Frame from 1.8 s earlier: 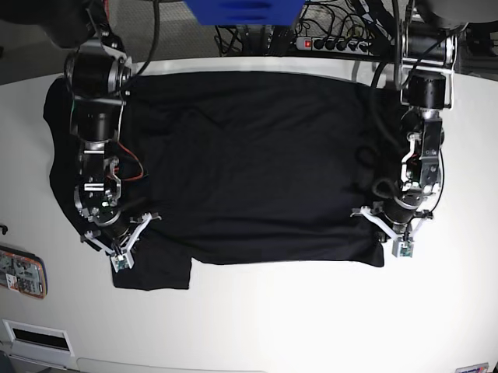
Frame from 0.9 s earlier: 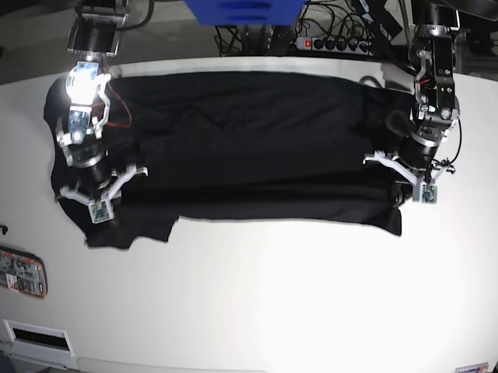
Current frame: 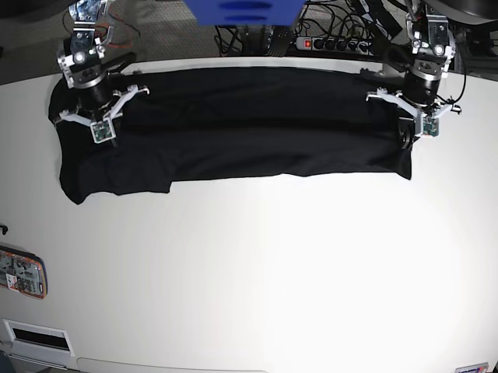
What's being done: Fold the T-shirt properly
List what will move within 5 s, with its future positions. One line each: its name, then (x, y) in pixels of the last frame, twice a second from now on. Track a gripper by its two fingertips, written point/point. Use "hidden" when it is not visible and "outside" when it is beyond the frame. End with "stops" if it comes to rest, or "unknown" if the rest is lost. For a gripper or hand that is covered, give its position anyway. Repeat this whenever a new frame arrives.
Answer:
black T-shirt: (227, 126) (227, 122) (227, 119) (227, 119) (228, 119) (229, 119) (231, 130) (233, 141) stops
robot's left gripper: (409, 153)/(407, 153) (413, 151)/(411, 151) (410, 132)/(408, 132) (441, 128)/(400, 124) (408, 160)/(359, 156) (381, 159)/(339, 154) (383, 177)/(343, 172) (410, 203)/(371, 199) (443, 214)/(397, 215) (449, 150)/(408, 154) (427, 141)/(394, 146)
robot's right gripper: (102, 139)/(101, 140) (102, 105)/(101, 106) (101, 106)/(100, 106) (111, 100)/(80, 104) (100, 138)/(67, 140) (111, 144)/(81, 143) (136, 164)/(109, 162) (142, 189)/(115, 188) (138, 219)/(107, 221) (158, 185)/(124, 194) (163, 188)/(127, 198)

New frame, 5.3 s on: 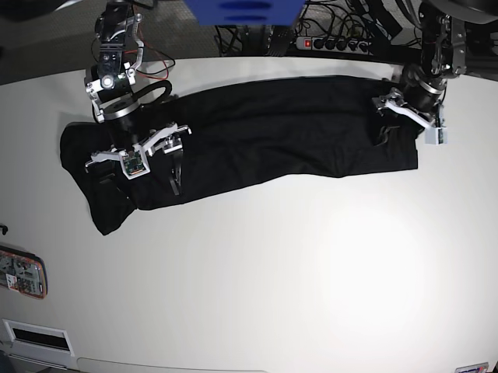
black T-shirt: (233, 141) (255, 144) (302, 150) (276, 152) (271, 152) (266, 152) (265, 152) (265, 152) (265, 152) (267, 152) (271, 151)
robot's left gripper: (410, 144)/(381, 148) (415, 153)/(412, 153) (467, 184)/(465, 185) (388, 185)/(385, 186) (337, 181)/(329, 181) (320, 173)/(279, 169) (348, 208)/(299, 200) (391, 208)/(332, 193) (437, 181)/(380, 174) (435, 179)/(379, 171) (435, 177)/(379, 170)
robot's right gripper: (162, 189)/(126, 198) (162, 190)/(126, 200) (162, 185)/(126, 195) (154, 185)/(119, 194) (153, 186)/(118, 195) (154, 186)/(118, 195) (138, 191)/(103, 195) (119, 197)/(89, 196) (154, 155)/(129, 153) (201, 153)/(180, 152) (199, 143)/(197, 143)

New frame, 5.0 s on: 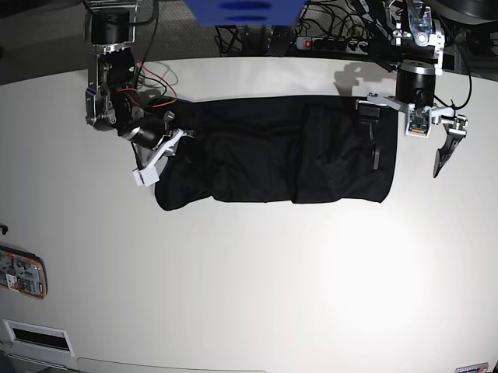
black T-shirt: (271, 151) (240, 163) (229, 168) (219, 173) (215, 178) (237, 180) (245, 180) (252, 179) stops
robot's left gripper: (435, 177)/(379, 170) (434, 178)/(378, 170) (433, 178)/(378, 170) (432, 178)/(376, 170) (432, 178)/(377, 170) (428, 178)/(372, 169) (428, 178)/(372, 169) (428, 178)/(372, 169) (430, 178)/(374, 169) (454, 188)/(398, 183) (452, 187)/(396, 182)
robot's right gripper: (199, 143)/(197, 143) (158, 175)/(156, 175) (116, 199)/(114, 200) (158, 184)/(156, 186) (193, 184)/(190, 185) (244, 208)/(242, 209) (246, 199)/(243, 200) (280, 179)/(252, 194) (277, 154)/(232, 179) (283, 145)/(239, 171) (277, 144)/(236, 167)

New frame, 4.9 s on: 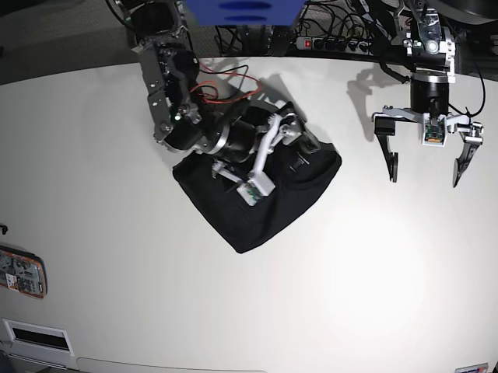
black T-shirt: (254, 176) (254, 176) (254, 176) (254, 176) (251, 177) (248, 170) (248, 163) stops
robot's left gripper: (454, 187)/(398, 183) (352, 167)/(300, 146) (303, 148)/(259, 124) (301, 148)/(258, 124) (327, 148)/(284, 128) (355, 170)/(312, 152) (306, 150)/(261, 125) (343, 159)/(292, 139) (341, 157)/(293, 134) (322, 163)/(319, 162) (298, 166)/(298, 166)
robot's right gripper: (300, 143)/(259, 166) (264, 190)/(219, 211) (280, 248)/(234, 267) (268, 242)/(228, 248) (249, 235)/(209, 251) (225, 219)/(185, 236) (219, 200)/(180, 218) (206, 240)/(161, 257) (209, 252)/(171, 269) (199, 264)/(199, 264) (196, 251)/(196, 251)

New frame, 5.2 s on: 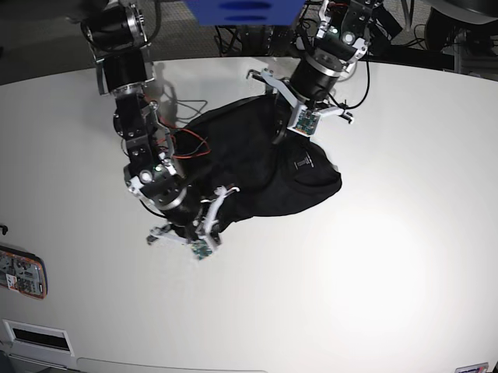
black T-shirt: (251, 160) (251, 160) (249, 169) (261, 162) (274, 154) (286, 146) (289, 146) stops
robot's left gripper: (277, 150)/(277, 150) (276, 120)/(276, 120) (276, 133)/(276, 133) (333, 152)/(333, 152) (353, 183)/(353, 183) (334, 217)/(334, 217) (304, 230)/(304, 230) (294, 274)/(294, 274) (368, 222)/(368, 222) (353, 144)/(353, 144) (351, 85)/(351, 85)
robot's right gripper: (203, 235)/(203, 235) (219, 234)/(219, 234) (216, 218)/(216, 218) (201, 203)/(201, 203) (205, 160)/(204, 161) (218, 131)/(218, 132) (241, 119)/(241, 119) (239, 121)/(239, 121) (192, 186)/(192, 186) (129, 202)/(128, 202) (73, 124)/(72, 124)

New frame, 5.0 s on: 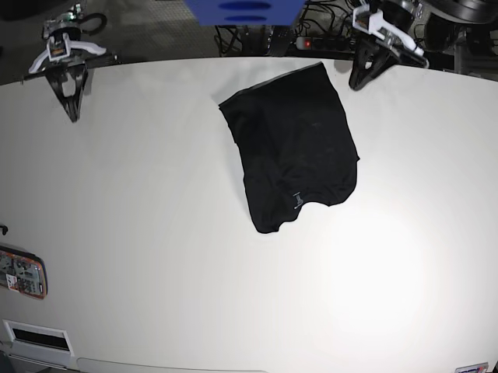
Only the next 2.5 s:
robot's left gripper: (351, 85)/(351, 85) (329, 38)/(329, 38) (305, 22)/(305, 22) (342, 16)/(342, 16) (338, 21)/(338, 21) (339, 25)/(339, 25)
robot's right gripper: (73, 124)/(72, 124) (81, 64)/(81, 64) (106, 9)/(106, 9) (166, 3)/(166, 3) (164, 9)/(164, 9) outside

